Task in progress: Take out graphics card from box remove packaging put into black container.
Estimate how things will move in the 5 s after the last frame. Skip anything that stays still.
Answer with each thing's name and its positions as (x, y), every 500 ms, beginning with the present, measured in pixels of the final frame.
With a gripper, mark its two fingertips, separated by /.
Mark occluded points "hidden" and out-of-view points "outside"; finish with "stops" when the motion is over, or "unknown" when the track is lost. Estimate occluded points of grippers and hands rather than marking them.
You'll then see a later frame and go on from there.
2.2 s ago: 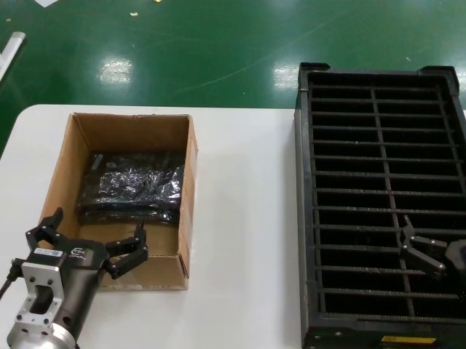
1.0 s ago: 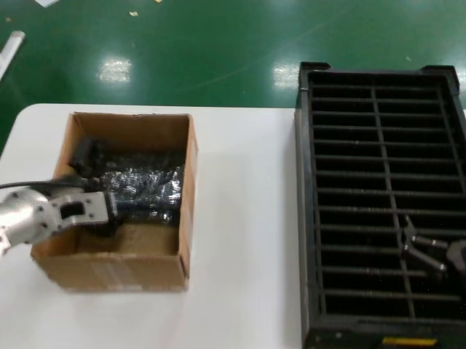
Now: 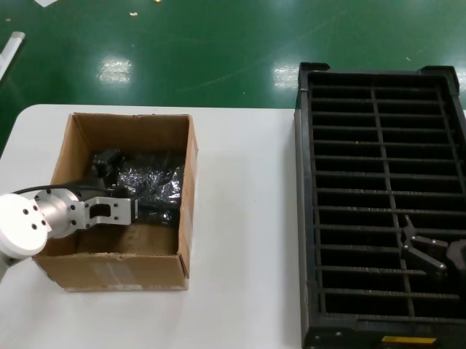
translucent antistatic bag: (133, 185) (134, 184) (135, 179) (132, 170) (118, 144) (122, 135) (154, 186) stops
graphics card with silver bracket: (125, 187) (127, 185) (128, 182) (124, 174) (106, 150) (104, 143) (136, 184) (136, 185) (136, 190) (136, 188) (136, 185)
left gripper: (119, 153)/(122, 217) (128, 181)/(130, 196) (129, 179)/(130, 191) (125, 168)/(126, 178) (111, 127)/(113, 136) (116, 111)/(118, 118) (148, 164)/(150, 170) stops
right gripper: (406, 216)/(465, 198) (406, 216)/(465, 198) (406, 216)/(465, 198) (406, 216)/(465, 198) (406, 216)/(465, 198) (406, 216)/(465, 198) (406, 216)/(465, 198) (374, 191)/(447, 167) (333, 180)/(403, 147) (292, 203)/(329, 169) (253, 213)/(264, 199)

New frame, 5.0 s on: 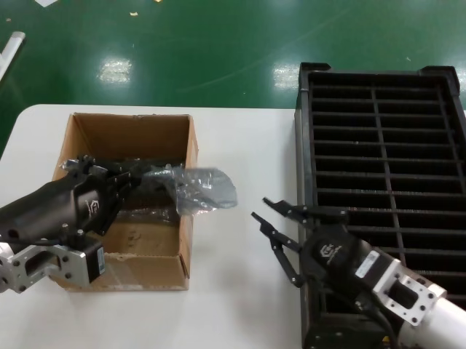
translucent antistatic bag: (154, 187) (155, 188) (152, 189) (149, 188) (146, 186) (149, 182) (151, 177) (158, 177) (154, 178) (149, 175) (154, 181)
graphics card with silver bracket: (136, 185) (136, 186) (136, 188) (137, 186) (138, 182) (146, 182) (154, 182) (161, 184) (160, 185) (162, 183) (196, 183)
right gripper: (253, 213)/(264, 199) (228, 202)/(231, 197) (203, 189)/(205, 185) (187, 193)/(190, 182) (177, 202)/(181, 179) (177, 195)/(182, 176) (178, 188)/(183, 174) (182, 195)/(190, 183) (175, 196)/(183, 183) (174, 191)/(180, 178) (209, 187)/(217, 173)

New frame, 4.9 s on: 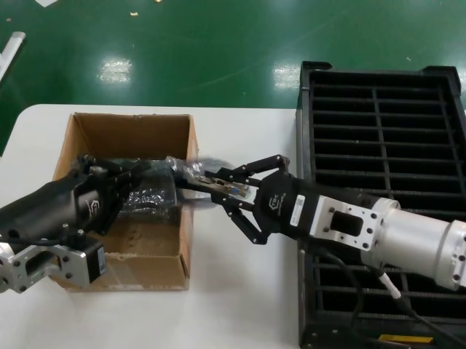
translucent antistatic bag: (153, 181) (160, 179) (166, 177) stops
graphics card with silver bracket: (183, 183) (246, 181) (310, 180) (324, 181) (310, 198) (335, 240) (367, 273) (376, 281) (381, 282) (388, 287) (391, 288)
right gripper: (197, 187)/(204, 173) (261, 187)/(268, 173) (325, 187)/(331, 172) (338, 188)/(343, 174) (321, 201)/(324, 186) (347, 239)/(346, 224) (381, 271)/(378, 257) (391, 277)/(386, 262) (396, 278)/(391, 264) (403, 284)/(398, 269) (405, 284)/(400, 268)

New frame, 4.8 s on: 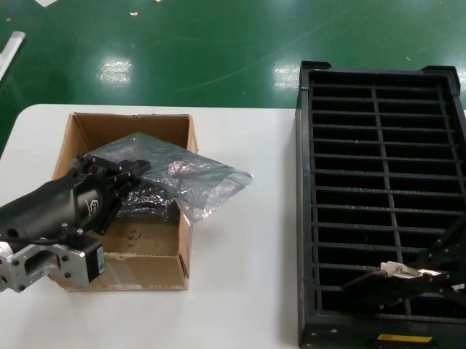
translucent antistatic bag: (168, 174) (168, 174) (168, 174) (168, 174) (168, 174) (168, 174) (168, 174) (168, 174) (168, 174) (176, 169) (208, 155)
graphics card with silver bracket: (393, 287) (387, 289) (381, 292) (373, 296) (375, 300) (377, 301) (366, 302) (362, 302) stops
left gripper: (149, 163)/(150, 168) (149, 163)/(150, 168) (149, 163)/(150, 168) (149, 163)/(150, 168) (149, 163)/(150, 168) (149, 163)/(150, 168) (149, 163)/(150, 168) (149, 163)/(150, 168) (149, 163)/(150, 168) (153, 159)/(154, 164) (174, 147)/(176, 152)
right gripper: (407, 284)/(402, 269) (401, 282)/(396, 267) (387, 282)/(382, 267) (380, 290)/(376, 275) (381, 295)/(378, 279) (381, 298)/(377, 280) (377, 309)/(368, 276) (363, 265)/(365, 206) (368, 169)/(404, 99) (408, 120)/(463, 65) (412, 114)/(465, 62)

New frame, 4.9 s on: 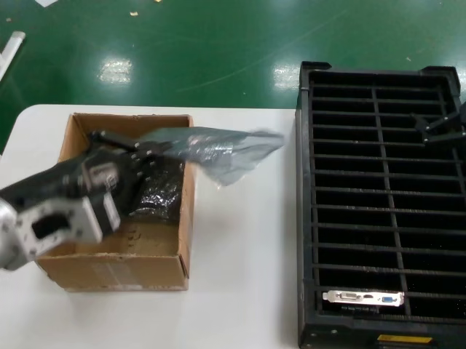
translucent antistatic bag: (205, 151) (221, 169) (236, 187) (252, 205) (250, 231) stops
left gripper: (170, 143)/(171, 148) (193, 164)/(194, 168) (216, 185)/(218, 189) (240, 206)/(241, 210) (216, 185)/(243, 196) (132, 81)/(187, 122) (131, 75)/(199, 125) (138, 95)/(211, 140) (121, 124)/(197, 165) (100, 156)/(178, 192) (64, 204)/(145, 214)
right gripper: (412, 114)/(465, 62) (412, 114)/(465, 62) (412, 114)/(465, 62) (412, 114)/(465, 62) (411, 114)/(465, 62) (408, 117)/(465, 64) (390, 129)/(451, 73) (379, 146)/(445, 98) (382, 167)/(454, 130) (389, 188)/(465, 164) (407, 216)/(465, 198)

